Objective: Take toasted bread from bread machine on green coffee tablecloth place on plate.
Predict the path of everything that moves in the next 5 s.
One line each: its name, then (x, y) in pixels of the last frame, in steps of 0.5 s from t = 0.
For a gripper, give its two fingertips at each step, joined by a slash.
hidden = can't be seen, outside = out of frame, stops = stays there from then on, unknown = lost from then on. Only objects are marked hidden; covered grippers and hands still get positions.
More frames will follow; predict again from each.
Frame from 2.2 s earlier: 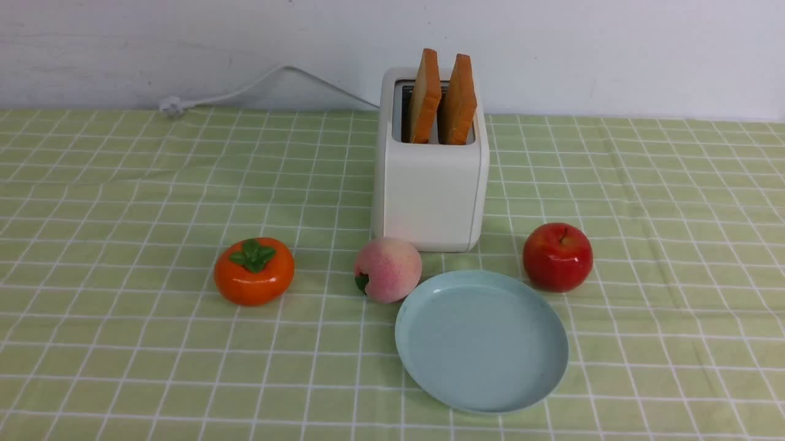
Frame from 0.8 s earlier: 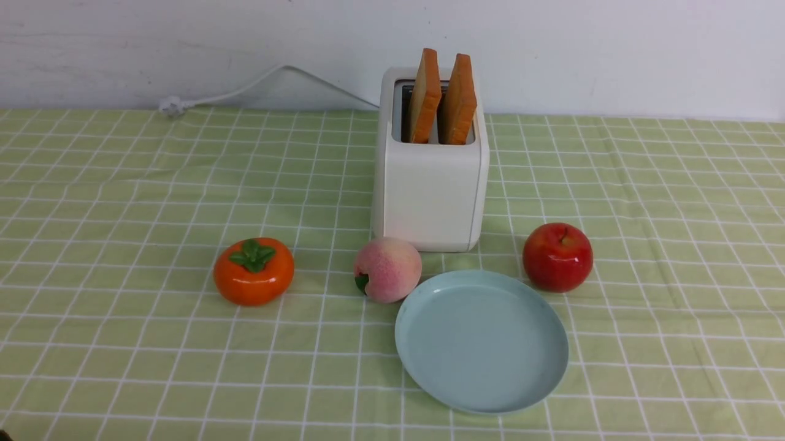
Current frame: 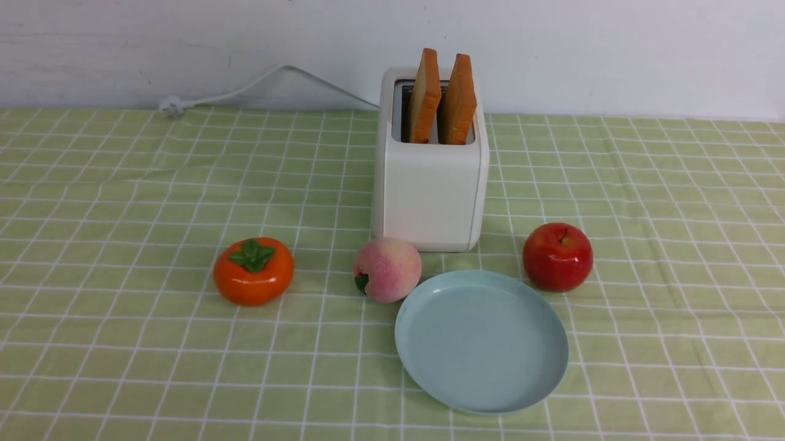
toast slice: (426, 100) (426, 100) (426, 100) (426, 100) (426, 100) (426, 100) (426, 100) (426, 100) (423, 100) (420, 97) (444, 157)
robot's left gripper: outside outside (107, 312)/(107, 312) (229, 192)/(229, 192) (384, 114)/(389, 116) (394, 91)/(431, 97) (407, 92)/(442, 98) (420, 102)/(452, 108) (418, 94)/(444, 99) (424, 91)/(434, 93) (426, 28)/(437, 29)
robot's right gripper: outside outside outside outside (779, 292)/(782, 291) (778, 285)/(782, 282) (779, 276)/outside (782, 264)/outside (781, 265)/outside (779, 268)/outside (783, 253)/outside

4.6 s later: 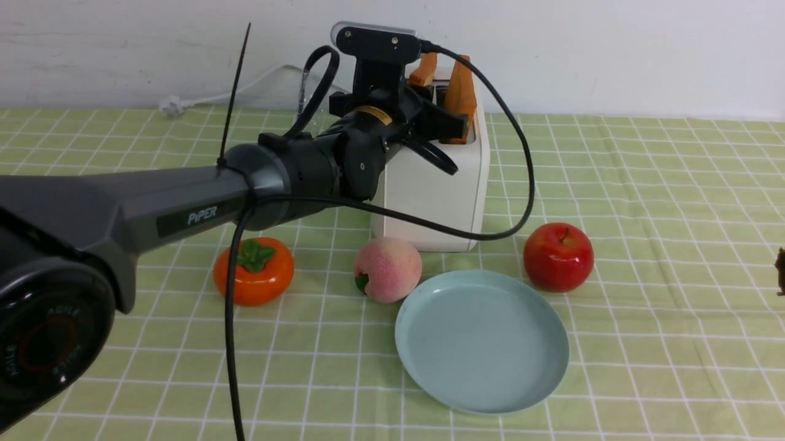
toast slice: (420, 97) (450, 172) (480, 247) (510, 322) (499, 323) (481, 328) (454, 341) stops
robot's left gripper: (424, 90)/(433, 91) (429, 4)/(440, 6) (437, 11)/(450, 13) (513, 277)/(524, 280) (503, 280)/(520, 282) (442, 242)/(501, 259) (408, 142)/(411, 144) (237, 217)/(237, 217) (155, 317)/(155, 317) stops
robot's right gripper: (779, 268)/outside (783, 251)/(784, 251) outside outside outside outside outside (720, 337)/(721, 336) (505, 174)/(508, 174) (429, 99)/(475, 102) (444, 94)/(472, 94)

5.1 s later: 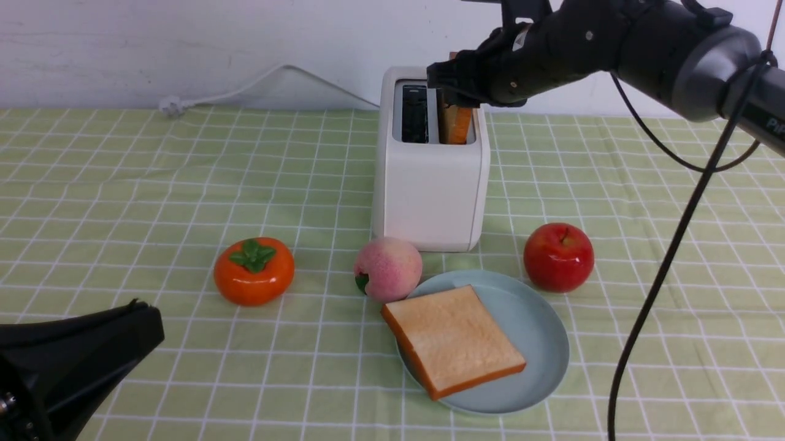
toast slice: (456, 104) (456, 103) (454, 170) (452, 238) (450, 305) (447, 317) (461, 328) stops
robot's left gripper: (156, 321)/(156, 321) (156, 321)/(156, 321) (156, 321)/(156, 321) (158, 330)/(158, 330) (158, 333)/(158, 333) (159, 361)/(159, 361) (158, 354)/(158, 354) (55, 328)/(55, 328) (62, 414)/(62, 414) (57, 402)/(57, 402) (57, 402)/(57, 402)
robot's right gripper: (447, 94)/(470, 94) (455, 93)/(465, 93) outside (607, 198)/(618, 195) (474, 259)/(481, 260) (477, 267)/(492, 269) (549, 209)/(577, 208) outside outside outside outside

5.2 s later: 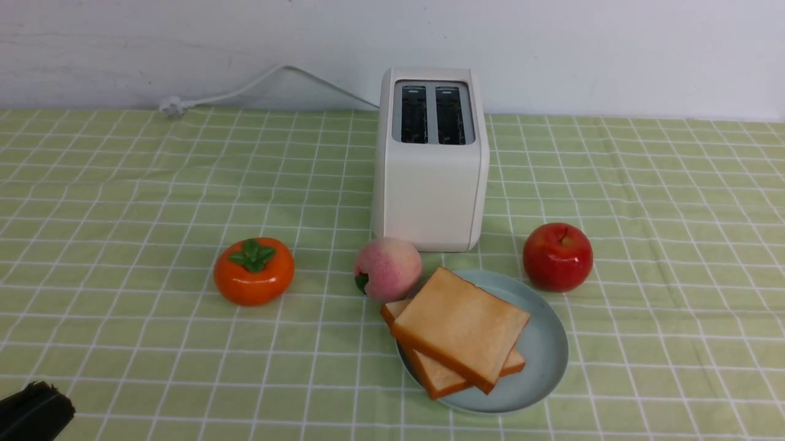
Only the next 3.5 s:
robot's left gripper: (57, 402)/(57, 402) (56, 402)/(57, 402) (56, 402)/(57, 403) (55, 401)/(56, 402) outside outside stops

